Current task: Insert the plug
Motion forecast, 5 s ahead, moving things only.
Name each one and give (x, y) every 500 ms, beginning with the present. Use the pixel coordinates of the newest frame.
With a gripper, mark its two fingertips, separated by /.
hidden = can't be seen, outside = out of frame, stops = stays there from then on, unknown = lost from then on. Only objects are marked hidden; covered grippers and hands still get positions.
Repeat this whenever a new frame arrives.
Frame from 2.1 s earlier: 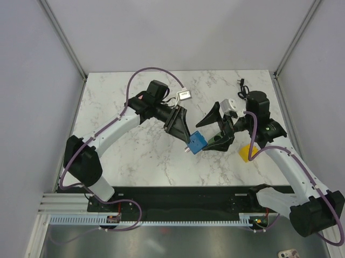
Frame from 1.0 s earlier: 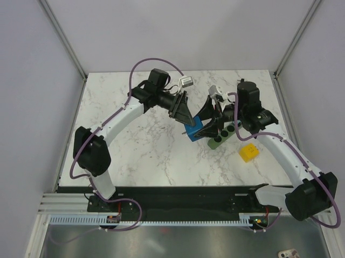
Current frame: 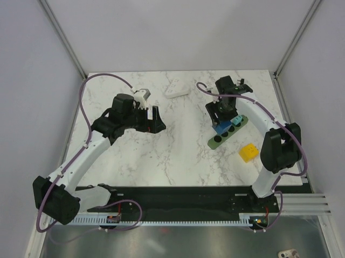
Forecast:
blue cube plug: (222, 125) (228, 125) (229, 127) (229, 128) (229, 130) (229, 131) (228, 131) (226, 130) stops
robot's right gripper: (215, 126)/(227, 121) (223, 125)/(234, 120) (222, 128)/(233, 124) (221, 129)/(231, 125) (219, 128)/(229, 123) (222, 130)/(232, 124) (221, 131)/(232, 125) (220, 129)/(230, 123) stops

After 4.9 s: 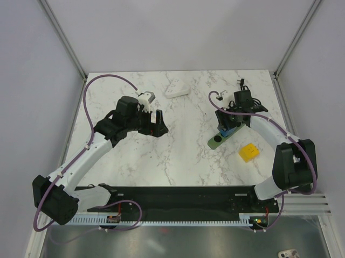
blue cube plug: (226, 128) (227, 129) (227, 129) (226, 129) (226, 130) (223, 131) (221, 133) (217, 134) stops
green power strip: (228, 132) (228, 132) (228, 132) (228, 132) (227, 133) (227, 134) (226, 134) (222, 138) stops
small teal plug: hidden hidden hidden hidden hidden hidden (240, 126) (236, 130) (235, 131) stops
coiled black power cord: (249, 99) (249, 99) (249, 99) (249, 99) (252, 102) (253, 105) (254, 108) (253, 113) stops
robot's left gripper: (152, 126)/(168, 130) (152, 126)/(168, 130) (153, 127)/(168, 131) (153, 127)/(168, 131) (156, 128)/(171, 134) (154, 127)/(170, 133) (155, 128)/(171, 134) (155, 127)/(170, 133) (156, 127)/(171, 133) (156, 127)/(171, 133) (161, 133)/(175, 137)
robot's right gripper: (220, 127)/(230, 121) (221, 128)/(231, 123) (221, 129)/(230, 123) (219, 128)/(228, 123) (219, 127)/(230, 124) (216, 126)/(228, 123) (215, 125)/(228, 125) (210, 129)/(223, 129) (209, 130)/(222, 130) (209, 129)/(221, 130) (207, 130)/(219, 129)

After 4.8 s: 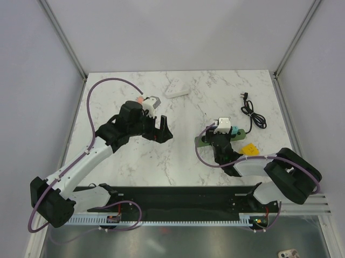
blue cube plug: (215, 134) (214, 133) (213, 136) (211, 136) (208, 136) (204, 140) (204, 142) (205, 142) stops
green power strip: (220, 138) (219, 138) (215, 140) (214, 141) (212, 142) (210, 144) (209, 146) (208, 147) stops
small teal plug: (233, 130) (232, 131) (229, 132) (227, 133) (225, 134) (222, 136) (221, 137) (221, 137) (222, 137) stops
coiled black power cord: (253, 113) (253, 113) (250, 115) (249, 116) (249, 118) (247, 119) stops
robot's left gripper: (157, 130)/(172, 136) (167, 143)/(180, 144) (175, 147)/(187, 148) (169, 137)/(181, 139) (159, 138)/(173, 140) (154, 139)/(168, 142) stops
robot's right gripper: (208, 130)/(220, 130) (206, 129)/(218, 128) (203, 133)/(215, 132) (202, 133)/(214, 132) (199, 133)/(211, 132) (194, 136)/(206, 133) (194, 140)/(206, 136) (195, 139)/(206, 135) (198, 141)/(209, 137) stops

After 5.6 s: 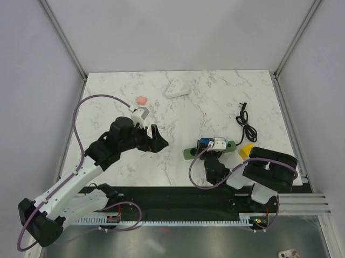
blue cube plug: (206, 145) (205, 145) (203, 145) (203, 144) (203, 144) (199, 147) (195, 149) stops
green power strip: (210, 150) (209, 151) (208, 152) (208, 152) (208, 152) (206, 154) stops
small teal plug: (223, 142) (223, 145) (222, 146) (222, 146) (222, 146) (219, 147) (217, 148) hidden (217, 148) stops
robot's left gripper: (154, 140)/(168, 143) (152, 141)/(166, 144) (151, 141)/(165, 144) (148, 141)/(163, 143) (148, 140)/(163, 143) (147, 141)/(162, 143) (147, 140)/(162, 142) (145, 138)/(160, 141) (141, 142)/(157, 145) (140, 143)/(155, 146) (139, 143)/(154, 146)
robot's right gripper: (198, 141)/(210, 141) (197, 141)/(210, 143) (195, 140)/(208, 142) (196, 142)/(208, 144) (195, 143)/(207, 144) (191, 146)/(204, 145) (185, 148)/(200, 142) (176, 137)/(191, 130) (176, 149)/(191, 139) (180, 145)/(195, 136) (184, 146)/(199, 138)

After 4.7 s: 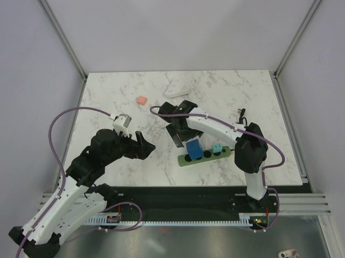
green power strip: (204, 156) (204, 156) (204, 156) (202, 149) (202, 153) stops
robot's left gripper: (139, 143)/(154, 146) (139, 143)/(154, 146) (139, 143)/(154, 146) (147, 148)/(159, 151) (168, 150)/(171, 150) (182, 155)/(183, 155) (186, 160)/(187, 160) (180, 150)/(186, 150) (171, 155)/(178, 154) stops
robot's right gripper: (184, 145)/(199, 137) (186, 147)/(200, 139) (190, 150)/(200, 145) (190, 144)/(202, 139) (192, 150)/(202, 144) (192, 151)/(202, 144) (192, 146)/(202, 140) (193, 145)/(205, 141) (190, 152)/(202, 148) stops

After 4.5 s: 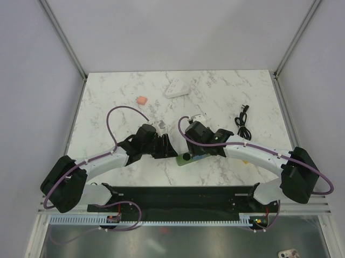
blue cube plug: (199, 152) (199, 151) (198, 151) (197, 148) (194, 147) (192, 147) stops
robot's left gripper: (171, 155)/(177, 154) (171, 155)/(177, 154) (171, 155)/(177, 154) (170, 155)/(177, 155) (167, 155)/(174, 154) (157, 146)/(164, 144) (155, 145)/(164, 143) (153, 144)/(163, 143) (150, 144)/(161, 145) (151, 145)/(161, 146) (174, 148)/(174, 148)
robot's right gripper: (191, 151)/(204, 147) (191, 150)/(203, 147) (190, 149)/(202, 146) (189, 147)/(201, 144) (186, 145)/(198, 143) (185, 146)/(197, 144) (183, 149)/(198, 147) (186, 139)/(200, 136) (191, 144)/(192, 143) (194, 139)/(202, 137) (204, 139)/(224, 138)

